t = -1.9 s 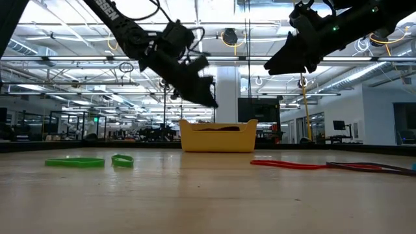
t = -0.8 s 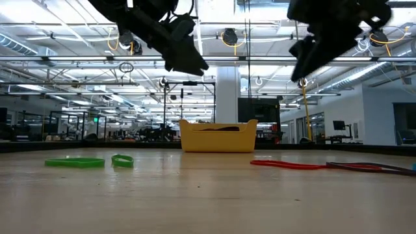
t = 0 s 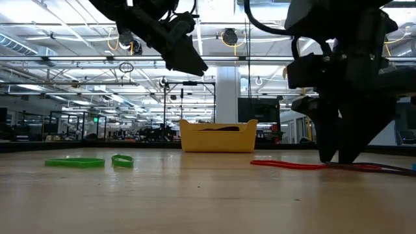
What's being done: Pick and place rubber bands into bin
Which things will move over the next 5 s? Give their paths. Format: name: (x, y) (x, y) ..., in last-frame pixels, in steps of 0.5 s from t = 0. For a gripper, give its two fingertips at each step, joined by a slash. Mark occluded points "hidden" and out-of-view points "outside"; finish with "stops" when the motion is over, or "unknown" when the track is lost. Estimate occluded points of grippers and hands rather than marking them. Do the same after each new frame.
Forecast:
black rubber band: (376, 168) (376, 168) (372, 164) (344, 140) (295, 113) (245, 85) (228, 107) (231, 117) (232, 125) stops
blue rubber band: (415, 167) (415, 167) (411, 165) (398, 161) (397, 163) stops
robot's left gripper: (204, 74)/(207, 69) (204, 74)/(207, 69) (204, 74)/(207, 69) (204, 74)/(207, 68) (199, 63)/(203, 54) (188, 47)/(190, 36) (186, 44)/(187, 31) (187, 39)/(186, 25) (186, 37)/(185, 21) (187, 35)/(185, 19) (179, 36)/(172, 22)
robot's right gripper: (342, 157)/(327, 155) (334, 157)/(328, 156) (332, 156)/(332, 156) (281, 71)/(281, 71) (247, 24)/(247, 24) (237, 48)/(237, 48) (232, 91)/(232, 91) (235, 111)/(235, 111) (234, 111)/(235, 110) (231, 89)/(234, 89) (243, 72)/(244, 74)

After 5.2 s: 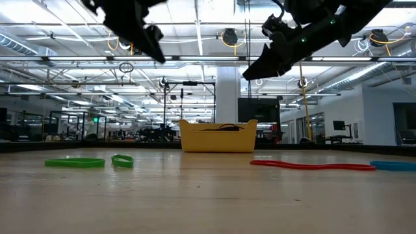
small green rubber band: (122, 161) (125, 160) (129, 159) (128, 151) (127, 140) (199, 34) (211, 62) (207, 118) (209, 126) (207, 129) (206, 129)
robot's left gripper: (164, 61)/(152, 52) (146, 133)/(127, 132) (138, 162)/(116, 165) (124, 164)/(123, 164) (132, 128)/(132, 128) (200, 40)/(199, 39) (209, 58)/(209, 58) (207, 111)/(208, 111) (205, 124)/(207, 124) stops
robot's right gripper: (247, 75)/(249, 77) (246, 73)/(248, 75) (246, 73)/(248, 75) (246, 73)/(248, 76) (246, 73)/(248, 76) (245, 72)/(247, 74) (245, 71)/(247, 74) (246, 74)/(249, 77) (247, 74)/(249, 78) (245, 65)/(247, 70) (283, 57)/(276, 62)

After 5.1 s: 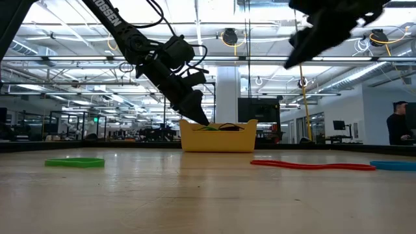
blue rubber band: (396, 166) (396, 166) (395, 164) (395, 163) (394, 166) (394, 166) (399, 167) (389, 148) (320, 86) (261, 51) (244, 83)
robot's left gripper: (204, 123)/(209, 124) (205, 123)/(209, 124) (206, 122)/(210, 124) (206, 122)/(210, 124) (206, 122)/(210, 124) (206, 122)/(211, 124) (208, 122)/(212, 123) (207, 122)/(212, 124) (211, 123)/(217, 122) (214, 77)/(218, 71) (197, 82)/(200, 73)
robot's right gripper: (296, 61)/(287, 66) (355, 103)/(339, 107) (388, 154)/(371, 153) (384, 155)/(370, 155) (376, 155)/(362, 155) (374, 155)/(365, 156) (390, 158)/(389, 158) (375, 137)/(375, 137) (289, 55)/(289, 55) (256, 35)/(256, 35) (240, 71)/(240, 71)

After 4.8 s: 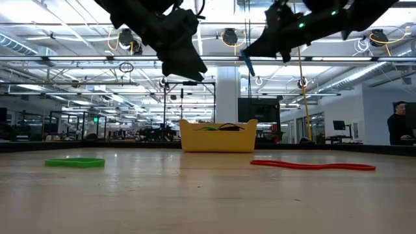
blue rubber band: (248, 63) (239, 112) (239, 122) (240, 124) stops
large green rubber band: (75, 162) (75, 162) (75, 162) (75, 162) (75, 162) (75, 162) (75, 162) (73, 160) (82, 147) (132, 106) (185, 87)
robot's left gripper: (204, 78)/(207, 70) (192, 83)/(193, 72) (187, 80)/(189, 65) (182, 76)/(182, 59) (135, 101)/(130, 91) (111, 134)/(98, 131) (98, 163)/(81, 166) (89, 168)/(87, 169) (99, 138)/(99, 138) (137, 95)/(137, 95) (189, 80)/(189, 80)
robot's right gripper: (246, 53)/(246, 53) (240, 101)/(240, 101) (243, 110)/(243, 110) (245, 113)/(246, 113) (243, 113)/(248, 113) (242, 112)/(247, 112) (242, 112)/(247, 112) (242, 112)/(247, 112) (240, 109)/(245, 110) (234, 98)/(240, 100) (238, 88)/(243, 90)

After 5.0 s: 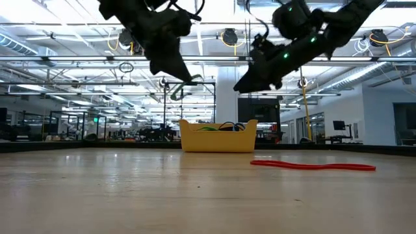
large green rubber band: (185, 87) (196, 81) (199, 81) (198, 116) (201, 126) (202, 128) stops
red rubber band: (313, 166) (313, 166) (313, 166) (313, 166) (313, 166) (313, 166) (313, 166) (313, 166) (313, 166) (313, 163) (294, 127)
robot's left gripper: (189, 80)/(189, 80) (203, 71)/(203, 71) (198, 76)/(198, 76) (198, 113)/(199, 114) (198, 120)/(200, 121) (200, 118)/(202, 119) (200, 118)/(202, 119) (203, 106)/(205, 107) (209, 81)/(211, 80) (213, 69)/(215, 68) (212, 54)/(213, 52)
robot's right gripper: (238, 88)/(243, 90) (240, 58)/(242, 65) (249, 48)/(248, 58) (249, 49)/(250, 61) (281, 71)/(276, 82) (340, 126)/(327, 128) (356, 157)/(340, 155) (354, 156)/(343, 155) (357, 156)/(353, 157) (355, 156)/(354, 156) (311, 104)/(311, 104)

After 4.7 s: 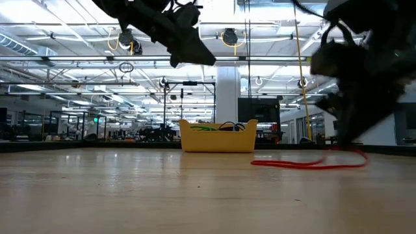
red rubber band: (312, 161) (282, 105) (257, 85) (236, 88) (231, 110) (231, 122) (230, 127) stops
robot's left gripper: (214, 64)/(216, 62) (207, 55)/(208, 51) (195, 56)/(195, 51) (187, 57)/(186, 52) (186, 51)/(184, 47) (161, 51)/(160, 47) (129, 47)/(128, 43) (116, 55)/(114, 50) (113, 69)/(111, 64) (115, 73)/(114, 69) (113, 80)/(112, 76)
robot's right gripper: (345, 143)/(345, 143) (287, 74)/(287, 74) (254, 25)/(254, 25) (241, 55)/(241, 55) (234, 93)/(234, 93) (234, 93)/(234, 93) (232, 93)/(236, 94) (227, 83)/(228, 86) (293, 78)/(284, 85) (384, 93)/(354, 101) outside

